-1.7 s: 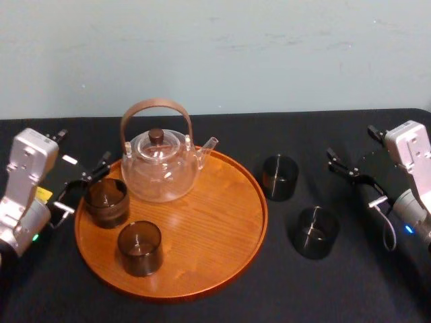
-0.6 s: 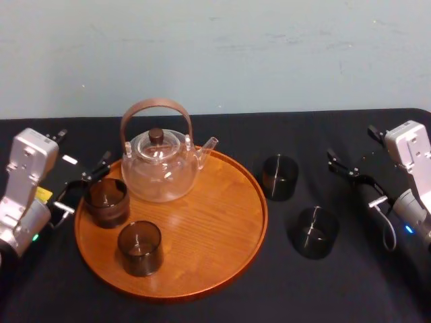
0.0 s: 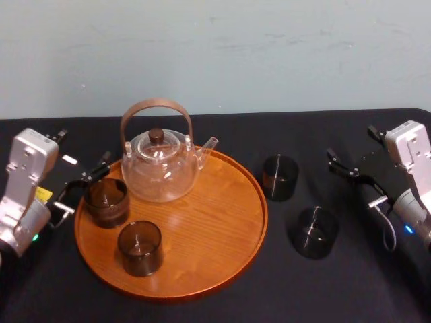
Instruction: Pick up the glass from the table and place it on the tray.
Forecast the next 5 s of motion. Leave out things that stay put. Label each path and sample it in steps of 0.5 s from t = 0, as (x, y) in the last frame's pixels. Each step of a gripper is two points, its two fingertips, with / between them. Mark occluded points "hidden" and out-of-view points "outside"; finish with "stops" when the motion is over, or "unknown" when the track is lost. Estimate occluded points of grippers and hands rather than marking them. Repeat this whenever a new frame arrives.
robot's right gripper: (332, 148)/(370, 128) (337, 153)/(375, 133) (348, 170)/(385, 149) (354, 195)/(390, 171) (347, 222)/(378, 194) (337, 241)/(366, 210) (324, 248)/(352, 218) (317, 245)/(344, 219) (311, 242)/(338, 217) (304, 233)/(331, 209) (300, 231)/(327, 206)

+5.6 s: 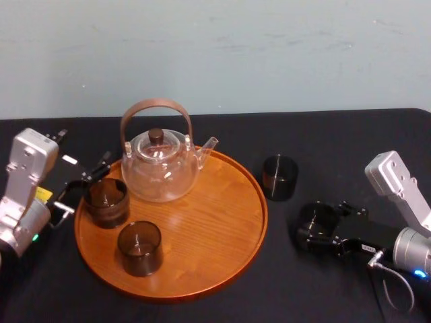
dark tinted glass: (317, 227) (316, 224) (303, 208) (279, 205) (255, 215) (230, 225) (221, 229) (215, 229) (214, 232) (215, 237) (215, 240)
robot's right gripper: (302, 229)/(326, 207) (302, 229)/(326, 206) (291, 211)/(313, 186) (254, 203)/(275, 174) (223, 214)/(242, 183) (212, 231)/(229, 199) (207, 241)/(223, 208) (201, 235)/(217, 203) (199, 240)/(215, 208) (200, 244)/(215, 212) (201, 249)/(216, 217)

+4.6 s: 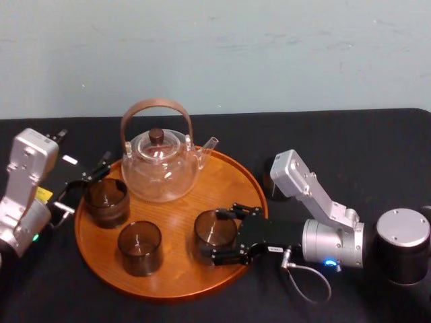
robot's right gripper: (200, 245)/(216, 213) (201, 249)/(216, 217) (200, 250)/(217, 215) (200, 249)/(217, 215) (219, 250)/(234, 214) (260, 232)/(277, 197) (296, 208)/(320, 182) (312, 196)/(341, 177) (304, 189)/(333, 171) (292, 183)/(320, 164) (281, 178)/(309, 159)

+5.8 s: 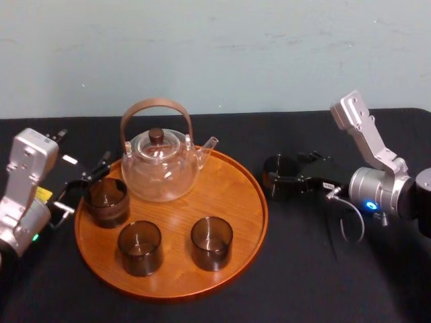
dark tinted glass: (280, 178) (280, 178) (280, 177) (280, 177) (281, 172) (272, 163) (248, 159) (232, 168) (226, 182) (226, 187) (226, 189)
robot's right gripper: (271, 174)/(298, 156) (268, 174)/(295, 156) (267, 175)/(294, 157) (269, 173)/(292, 157) (270, 171)/(293, 156) (267, 151)/(291, 134) (239, 153)/(262, 133) (220, 165)/(242, 144) (215, 180)/(236, 160) (215, 187)/(236, 166) (214, 188)/(237, 165)

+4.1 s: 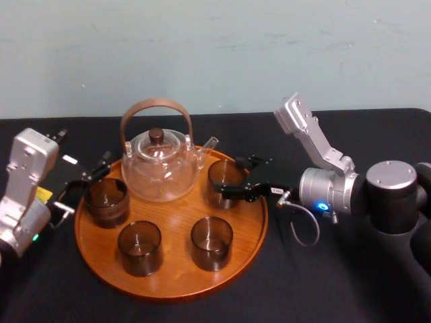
robot's right gripper: (215, 181)/(236, 161) (215, 187)/(236, 167) (214, 188)/(238, 165) (214, 188)/(238, 165) (227, 191)/(250, 168) (265, 191)/(290, 169) (301, 163)/(331, 145) (307, 148)/(341, 134) (303, 150)/(337, 137) stops

